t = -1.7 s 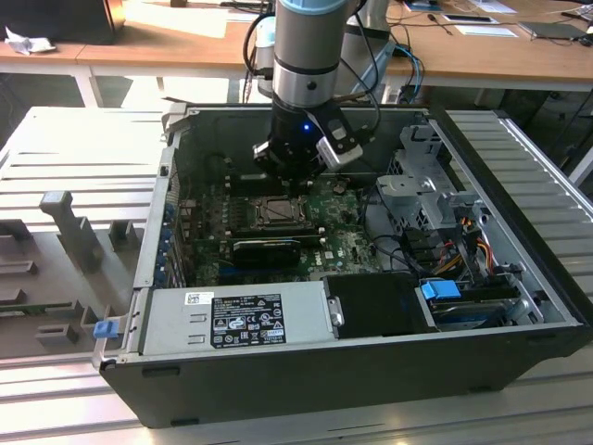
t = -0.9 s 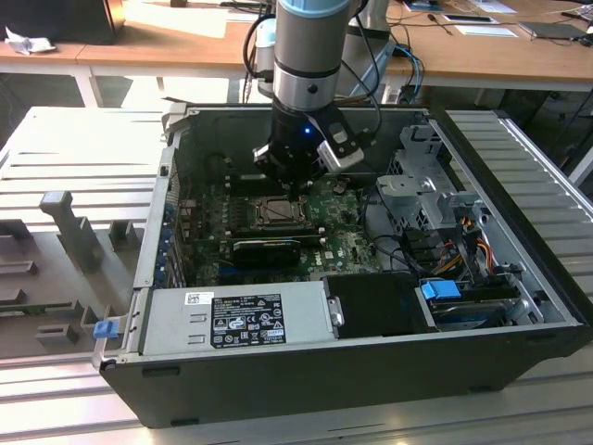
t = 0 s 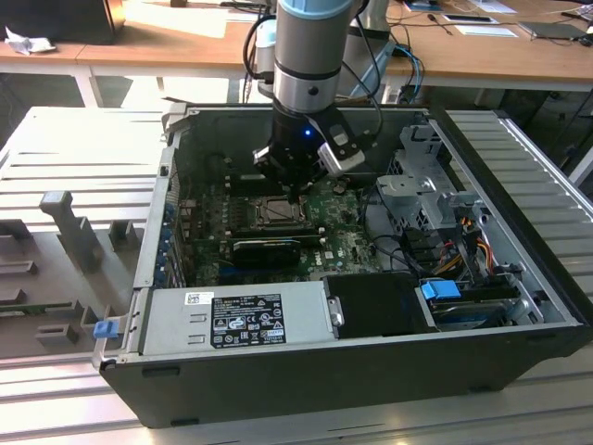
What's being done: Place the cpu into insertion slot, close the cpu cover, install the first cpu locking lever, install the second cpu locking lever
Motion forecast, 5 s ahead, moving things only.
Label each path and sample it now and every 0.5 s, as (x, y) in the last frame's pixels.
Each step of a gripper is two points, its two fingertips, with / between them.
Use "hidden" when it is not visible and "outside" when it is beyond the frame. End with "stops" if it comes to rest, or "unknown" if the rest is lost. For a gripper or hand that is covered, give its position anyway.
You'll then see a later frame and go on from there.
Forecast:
gripper: (293, 201)/(293, 201) (294, 204)/(293, 204) (293, 211)/(292, 211) (289, 216)/(289, 216) (279, 217)/(279, 217) (278, 220)/(278, 220) (278, 224)/(277, 224) (274, 223)/(274, 224) (269, 224)/(269, 224) (264, 224)/(263, 224) (259, 223)/(259, 223)

